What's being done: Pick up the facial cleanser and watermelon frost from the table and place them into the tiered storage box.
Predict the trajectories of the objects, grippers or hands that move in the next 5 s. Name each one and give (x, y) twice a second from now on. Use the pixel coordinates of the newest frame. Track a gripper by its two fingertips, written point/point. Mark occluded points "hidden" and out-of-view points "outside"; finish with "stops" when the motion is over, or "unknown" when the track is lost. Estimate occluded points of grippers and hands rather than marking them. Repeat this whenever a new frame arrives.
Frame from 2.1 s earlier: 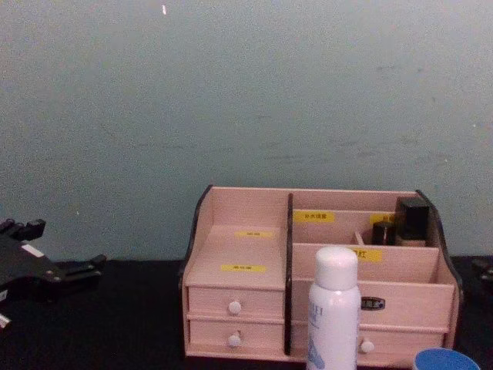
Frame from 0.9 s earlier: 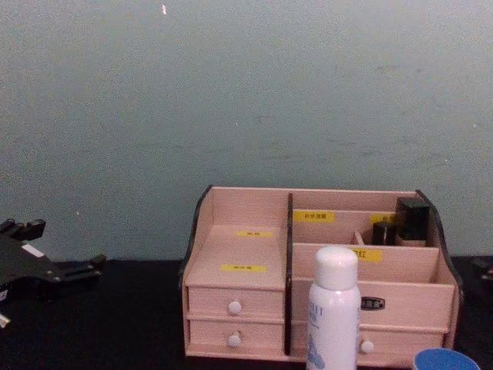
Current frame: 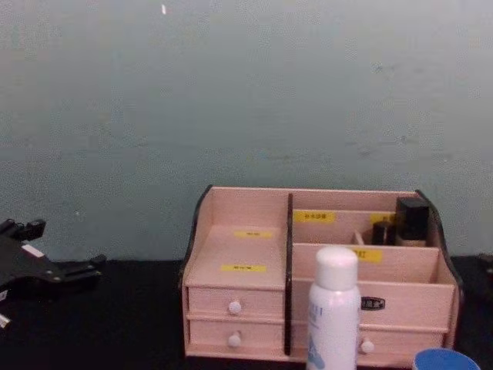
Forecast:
robot's right gripper: (486, 261)/outside (478, 251)/outside (429, 304)/(470, 249) (379, 331)/(416, 278) (348, 330)/(387, 284) (322, 330)/(362, 286) (312, 326)/(352, 284) (306, 327)/(346, 286) (304, 328)/(345, 288) (307, 326)/(344, 288) (313, 318)/(337, 294)

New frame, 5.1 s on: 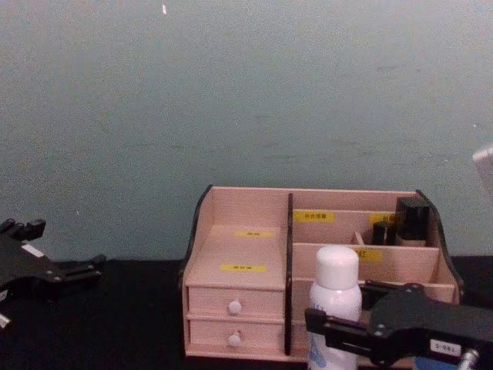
white spray bottle: (334, 326) (336, 275) (337, 224) (339, 156) (338, 160) (335, 177) (334, 197) (334, 214) (335, 217) stops
robot's right gripper: (313, 318)/(337, 294) (313, 316)/(336, 291) (318, 221)/(341, 204) (321, 137)/(349, 126) (319, 151)/(346, 140) (316, 166)/(343, 153) (315, 190)/(341, 177) (317, 207)/(342, 195) (317, 207)/(343, 195) (313, 209)/(346, 193) (310, 209)/(353, 188)

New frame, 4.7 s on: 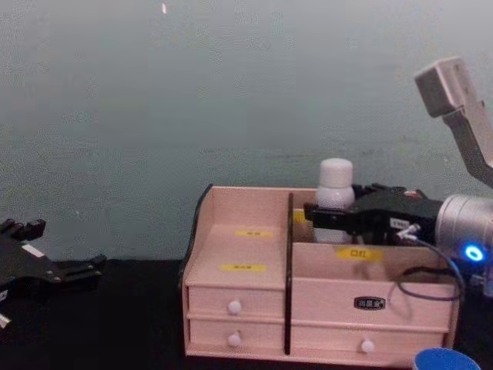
robot's right gripper: (310, 211)/(351, 191) (316, 195)/(361, 174) (362, 205)/(407, 179) (421, 276)/(459, 240) (443, 345)/(477, 304) outside/(469, 333) outside/(465, 347) outside/(461, 353) outside/(459, 354) outside/(457, 356) outside/(457, 358)

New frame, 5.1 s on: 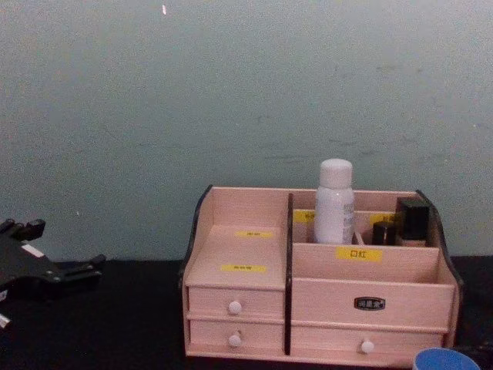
clear jar with blue lid: (438, 368) (438, 368) (436, 368) (435, 368) (434, 368) (432, 368) (403, 337) (357, 281) (305, 238) (269, 226) (250, 228)
robot's right gripper: outside/(456, 358) outside/(457, 358) outside/(455, 359) outside/(451, 361) outside/(451, 362) outside/(450, 351) (400, 345)/(422, 316) (344, 267)/(367, 241) (288, 228)/(314, 206) (249, 218)/(277, 197) (232, 220)/(260, 201)

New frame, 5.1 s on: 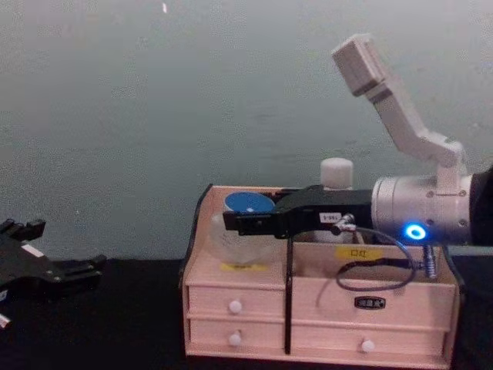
robot's right gripper: (230, 220)/(259, 202) (230, 221)/(258, 204) (231, 221)/(260, 205) (229, 223)/(261, 204) (226, 225)/(265, 202) (249, 200)/(287, 176) (376, 234)/(409, 206) outside (491, 241)/outside (491, 249)/outside (490, 248)/outside

